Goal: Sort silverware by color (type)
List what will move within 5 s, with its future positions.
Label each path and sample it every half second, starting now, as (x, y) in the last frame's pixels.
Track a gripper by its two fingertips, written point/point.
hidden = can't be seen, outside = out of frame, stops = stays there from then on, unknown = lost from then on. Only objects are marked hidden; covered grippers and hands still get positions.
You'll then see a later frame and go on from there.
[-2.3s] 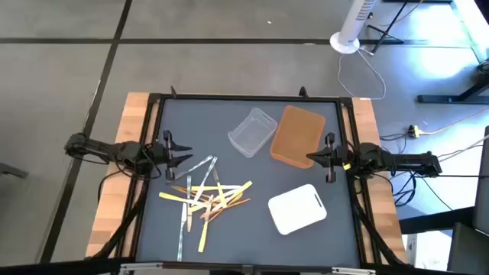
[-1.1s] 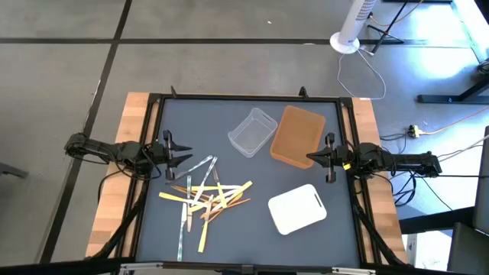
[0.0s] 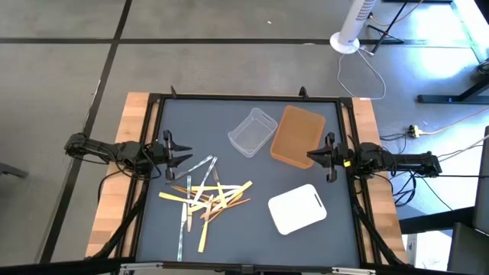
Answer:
robot's right gripper: (307, 155)/(307, 154) (307, 158)/(308, 145) (310, 159)/(309, 144) (308, 158)/(307, 142) (293, 161)/(292, 143) (268, 165)/(268, 147) (251, 167)/(249, 150) (251, 180)/(246, 164) (248, 188)/(241, 173) (247, 192)/(240, 178) (247, 192)/(241, 177)

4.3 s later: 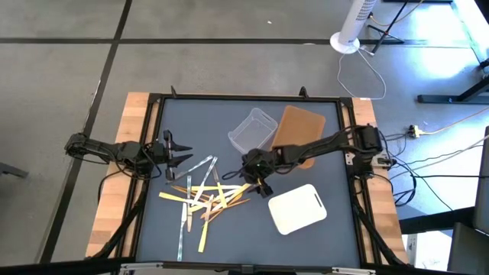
yellow-handled knife: (231, 196) (231, 196) (231, 196) (231, 196) (231, 196) (231, 196) (232, 196) (232, 195) (233, 194) (239, 191) (245, 188)
robot's right gripper: (248, 193)/(241, 178) (247, 194)/(240, 179) (246, 189)/(240, 174) (249, 192)/(242, 177) (249, 193)/(243, 179) (249, 192)/(245, 182) (248, 190)/(246, 185) (248, 188)/(247, 186) (249, 187)/(248, 185) (258, 182)/(257, 180) (266, 178)/(265, 176)

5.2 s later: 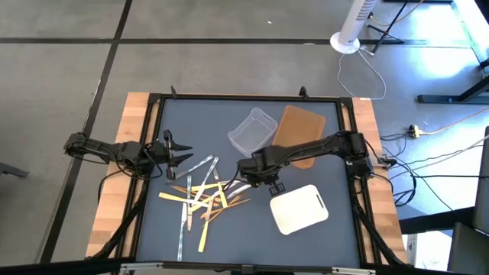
yellow-handled knife: (248, 186) (254, 182) (261, 173) (266, 147) (265, 136) (263, 128) (260, 131) (257, 131) stops
robot's right gripper: (267, 178)/(266, 175) (275, 172)/(274, 169) (283, 164)/(282, 161) (290, 140)/(289, 138) (291, 121)/(291, 118) (284, 123)/(283, 120) (279, 124)/(278, 122) (276, 126)/(275, 124) stops

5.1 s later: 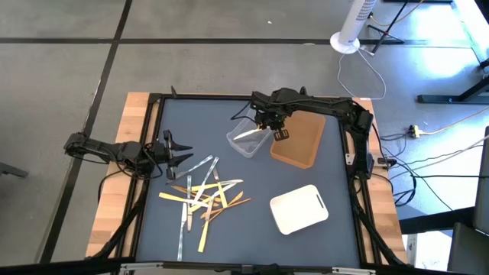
robot's left gripper: (193, 149)/(193, 154) (193, 149)/(193, 154) (193, 149)/(193, 154) (193, 149)/(193, 153) (192, 146)/(192, 150) (199, 147)/(199, 152) (218, 149)/(219, 153) (224, 157)/(226, 160) (208, 167)/(211, 170) (206, 174)/(209, 177) (209, 174)/(211, 177)
robot's right gripper: (274, 126)/(273, 123) (274, 128)/(272, 121) (275, 128)/(272, 120) (281, 122)/(280, 113) (294, 115)/(294, 105) (308, 122)/(309, 112) (318, 134)/(320, 124) (307, 155)/(308, 145) (302, 161)/(302, 151) stops

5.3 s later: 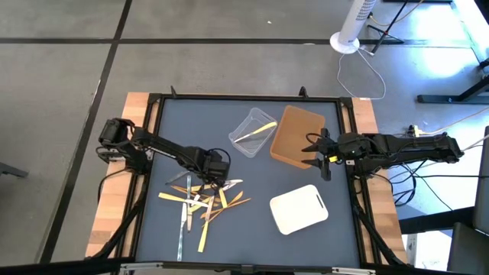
blue patterned-handle knife: (206, 179) (206, 179) (207, 178) (207, 177) (219, 173) (235, 163) (249, 152) (254, 147) stops
robot's left gripper: (208, 173)/(211, 176) (207, 174)/(210, 177) (209, 174)/(210, 175) (212, 172)/(212, 172) (225, 164)/(226, 165) (245, 154)/(245, 154) (256, 146)/(256, 147) stops
robot's right gripper: (302, 161)/(302, 152) (302, 161)/(302, 152) (302, 161)/(302, 152) (302, 161)/(302, 152) (300, 159)/(300, 150) (291, 149)/(293, 141) (272, 148)/(274, 141) (263, 145)/(266, 138) (257, 140)/(260, 134) stops

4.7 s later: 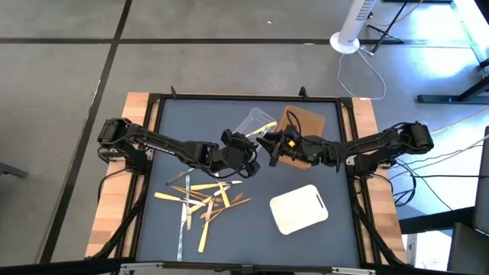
blue patterned-handle knife: (254, 147) (254, 147) (254, 147) (255, 147) (257, 146) (268, 144) (280, 138) (294, 126) (303, 121) (305, 129) (306, 138)
robot's right gripper: (257, 138)/(260, 134) (258, 136)/(259, 135) (258, 136)/(258, 136) (258, 136)/(258, 136) (259, 136)/(260, 135) (270, 133)/(270, 133) (284, 129)/(285, 129) (304, 114)/(305, 114) (306, 108)/(306, 108) (307, 117)/(308, 117) (300, 125)/(301, 125)

